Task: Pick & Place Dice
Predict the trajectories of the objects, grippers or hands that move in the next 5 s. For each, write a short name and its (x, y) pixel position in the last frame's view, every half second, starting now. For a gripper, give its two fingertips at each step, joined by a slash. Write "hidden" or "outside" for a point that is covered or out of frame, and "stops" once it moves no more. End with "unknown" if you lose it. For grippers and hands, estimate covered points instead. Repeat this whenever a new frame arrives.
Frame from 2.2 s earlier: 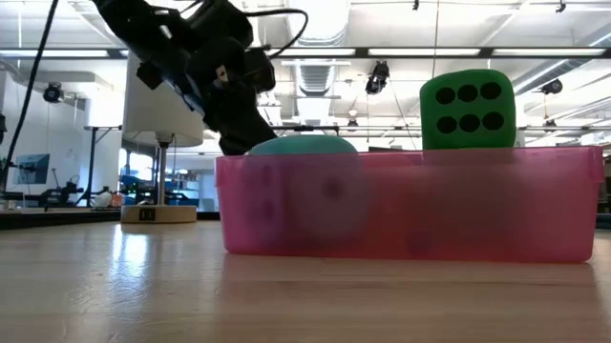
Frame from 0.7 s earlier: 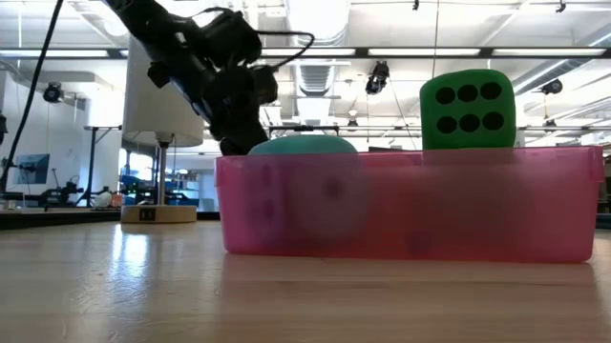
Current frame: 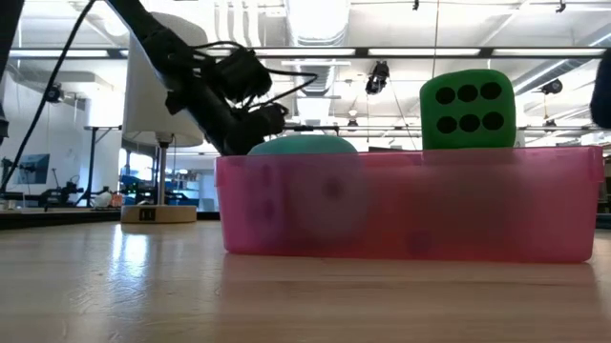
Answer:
pink translucent plastic bin: (409, 205) (421, 204) (444, 203) stops
large green foam die: (468, 114) (473, 113) (483, 114) stops
large teal foam die: (305, 191) (317, 190) (355, 186) (367, 185) stops
robot's left gripper: (281, 199)/(284, 196) (293, 189)/(292, 186) (293, 186)/(290, 181) (282, 192)/(280, 189) (270, 199)/(269, 199) (267, 215)/(267, 214) (266, 210)/(268, 208) (263, 211)/(275, 207) (265, 223)/(277, 221) (264, 226)/(274, 226) (244, 191)/(250, 189)

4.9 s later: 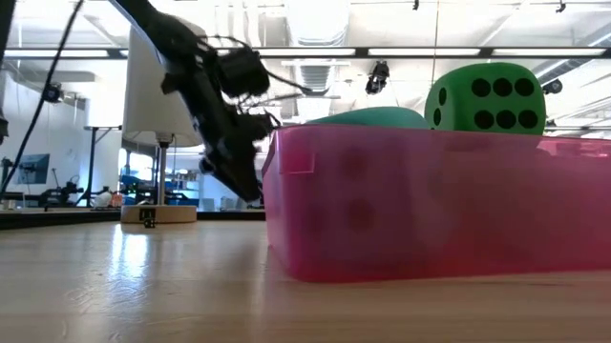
small black die: (150, 223) (150, 223) (150, 223) (150, 223) (150, 223) (150, 223) (148, 223) (149, 221) (151, 219) (207, 172) (249, 127)
robot's left gripper: (251, 201)/(258, 199) (193, 174)/(196, 172) (167, 179)/(164, 178) (161, 182)/(164, 178) (148, 207)/(159, 204) (144, 222)/(156, 220) (147, 227)/(158, 225) (154, 226)/(158, 225) (157, 222)/(160, 222) (205, 185)/(208, 183) (264, 122)/(266, 118)

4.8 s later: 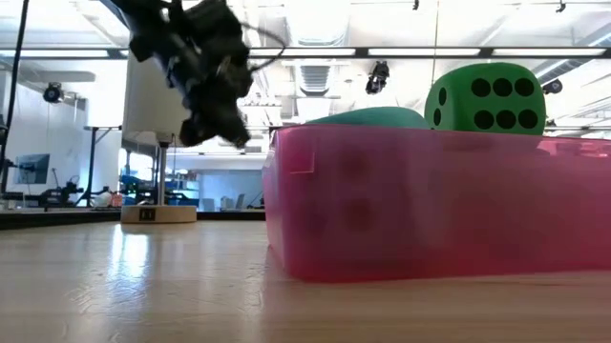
small black die: (241, 143) (263, 102) (284, 117) hidden hidden hidden hidden hidden hidden hidden hidden
robot's left gripper: (244, 146)/(246, 143) (270, 103)/(271, 98) (291, 116)/(291, 110) (298, 144)/(298, 138) (299, 147)/(298, 136) (302, 148)/(299, 129) (290, 72)/(286, 46) (245, 34)/(240, 15) (234, 29)/(229, 11) (238, 42)/(237, 26) (239, 49)/(241, 36)
robot's right gripper: outside outside outside outside outside outside outside (392, 11)/(392, 12) (373, 76)/(373, 76) (359, 122)/(359, 122) (355, 154)/(355, 154)

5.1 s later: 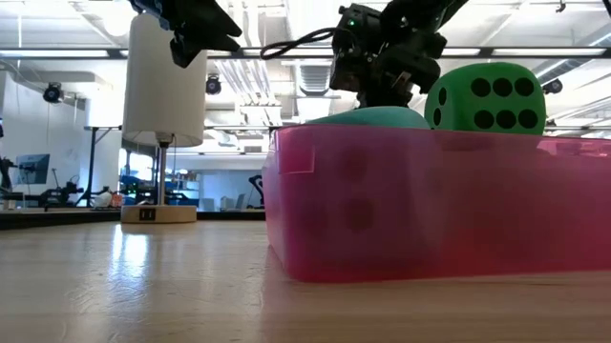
large green foam die: (485, 114) (489, 112) (498, 111) stops
robot's right gripper: (356, 155)/(355, 156) (361, 158)/(351, 163) (362, 152)/(352, 158) (350, 151)/(341, 155) (349, 182)/(342, 185) (352, 184)/(343, 188) (363, 195)/(353, 198) (359, 198)/(350, 201) (369, 212)/(358, 214) (363, 219)/(352, 221) (369, 228)/(359, 229)

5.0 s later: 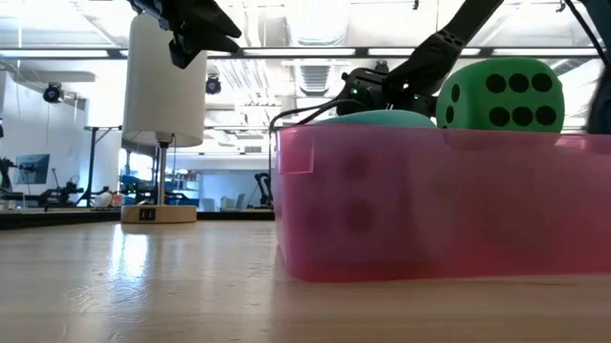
small black die: hidden hidden hidden (333, 114) (326, 102) (321, 108) (317, 109) (313, 108) (305, 112) hidden hidden
robot's right gripper: (369, 228)/(359, 229) (361, 227)/(359, 227) (339, 178)/(337, 179) (335, 113)/(333, 115) (327, 100)/(322, 103) (323, 103)/(317, 106) (322, 104)/(316, 108) (324, 101)/(309, 109) (326, 99)/(301, 114) (326, 112)/(303, 125) (326, 147)/(306, 159)

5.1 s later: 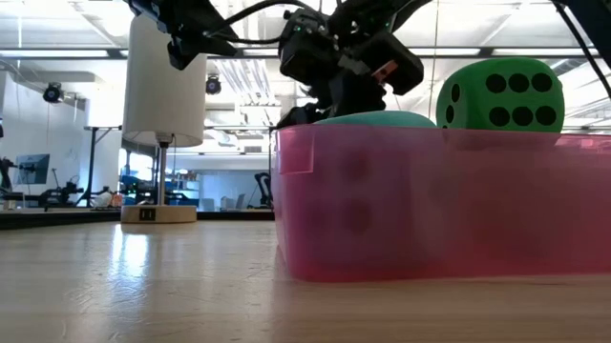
robot's left gripper: (236, 54)/(238, 42) (236, 54)/(238, 42) (236, 54)/(238, 42) (236, 54)/(238, 42) (236, 54)/(238, 42) (236, 54)/(238, 42) (238, 49)/(239, 37) (238, 39)/(239, 26) (236, 36)/(238, 22) (236, 37)/(238, 23) (236, 40)/(239, 28)
robot's right gripper: (325, 148)/(306, 160) (326, 148)/(306, 160) (326, 148)/(305, 159) (329, 156)/(306, 167) (330, 159)/(307, 170) (324, 126)/(304, 135) (320, 93)/(306, 101) (323, 86)/(315, 94) (333, 124)/(331, 130) (347, 156)/(347, 159) (386, 151)/(383, 154)

